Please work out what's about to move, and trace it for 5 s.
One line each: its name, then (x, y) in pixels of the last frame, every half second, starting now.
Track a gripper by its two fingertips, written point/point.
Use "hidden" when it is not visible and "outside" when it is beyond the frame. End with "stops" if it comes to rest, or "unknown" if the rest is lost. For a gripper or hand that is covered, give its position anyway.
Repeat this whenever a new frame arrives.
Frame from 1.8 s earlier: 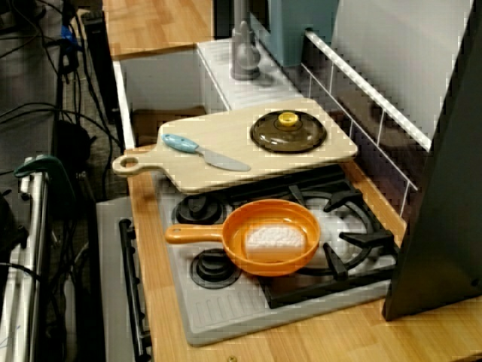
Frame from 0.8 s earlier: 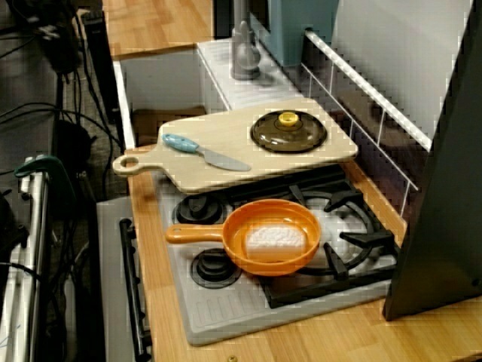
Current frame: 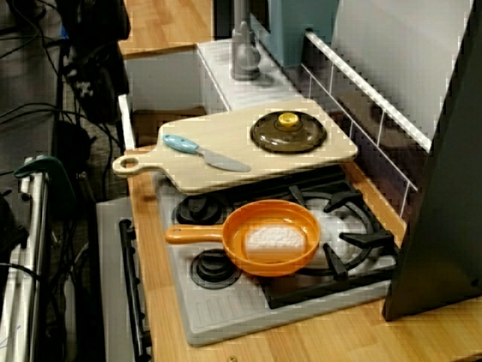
black robot gripper: (104, 121)/(119, 94) (101, 168)/(119, 135) (106, 195)/(124, 158) (123, 191)/(135, 154) (127, 190)/(138, 153) (128, 193)/(140, 155) (145, 210)/(157, 171) (170, 233)/(181, 192) (175, 241)/(187, 201) (177, 253)/(189, 212) (178, 260)/(191, 218)

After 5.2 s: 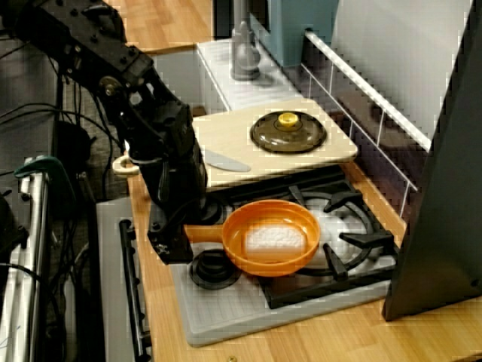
orange frying pan: (258, 238) (257, 237) (255, 237) (252, 231) (269, 210) (284, 199) (291, 201) (295, 206) stops
white toy food block: (275, 242) (275, 242) (273, 240) (269, 233) (286, 209) (301, 197) (309, 201) (314, 206) (316, 213) stops
black robot gripper: (178, 262)/(191, 219) (175, 263)/(187, 225) (178, 256)/(183, 235) (172, 246)/(177, 226) (191, 227)/(195, 207) (207, 217)/(211, 198) (215, 220)/(218, 201) (220, 224)/(224, 203) (221, 230)/(227, 195) (210, 212)/(219, 181) (204, 184)/(215, 153)

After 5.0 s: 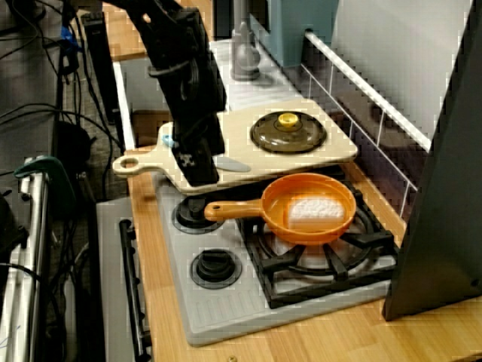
black robot gripper: (204, 184)/(215, 153) (230, 145)/(241, 117) (255, 124)/(267, 100) (267, 126)/(280, 103) (277, 125)/(288, 101) (285, 124)/(294, 100) (286, 132)/(294, 107) (285, 137)/(293, 112) (285, 132)/(288, 118) (278, 134)/(283, 121) (278, 128)/(286, 115)

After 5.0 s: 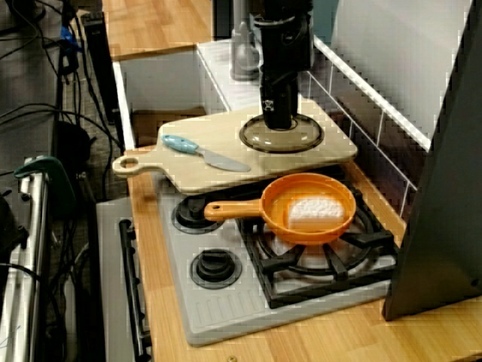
tinted lid with yellow knob: (282, 132) (284, 156) (285, 179) (294, 174) (300, 182) (302, 188) (303, 192) (303, 198) stops
black robot gripper: (278, 128)/(286, 115) (279, 151)/(292, 136) (279, 173)/(294, 157) (288, 170)/(303, 153) (294, 179)/(308, 161) (297, 184)/(310, 166) (299, 189)/(311, 169) (298, 195)/(310, 170) (271, 178)/(286, 152) (239, 156)/(257, 129) (206, 134)/(227, 106)

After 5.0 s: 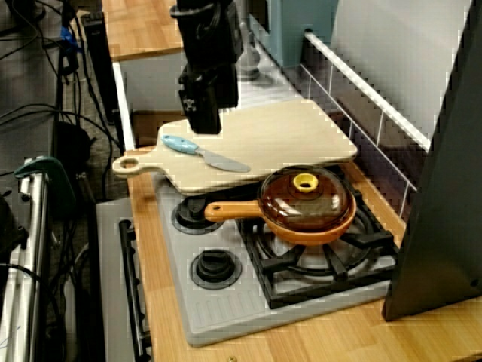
toy knife with blue handle: (205, 153) (205, 153) (205, 153) (205, 153) (205, 153) (207, 152) (211, 146) (208, 144) (206, 146) stops
black robot gripper: (206, 134)/(227, 106) (191, 131)/(214, 106) (175, 130)/(199, 107) (167, 140)/(190, 117) (164, 149)/(185, 125) (173, 152)/(189, 131) (177, 149)/(187, 135) (175, 144)/(184, 133) (190, 135)/(198, 124) (211, 131)/(218, 118) (220, 139)/(227, 117)

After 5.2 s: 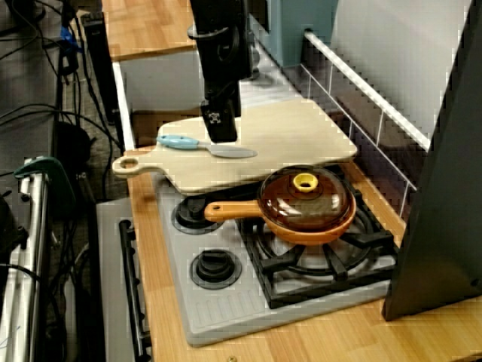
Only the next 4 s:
black robot gripper: (224, 142)/(231, 117) (223, 173)/(232, 145) (224, 211)/(236, 178) (221, 214)/(232, 181) (218, 217)/(228, 184) (211, 215)/(221, 183) (206, 212)/(217, 180) (207, 213)/(218, 181) (216, 218)/(225, 186)

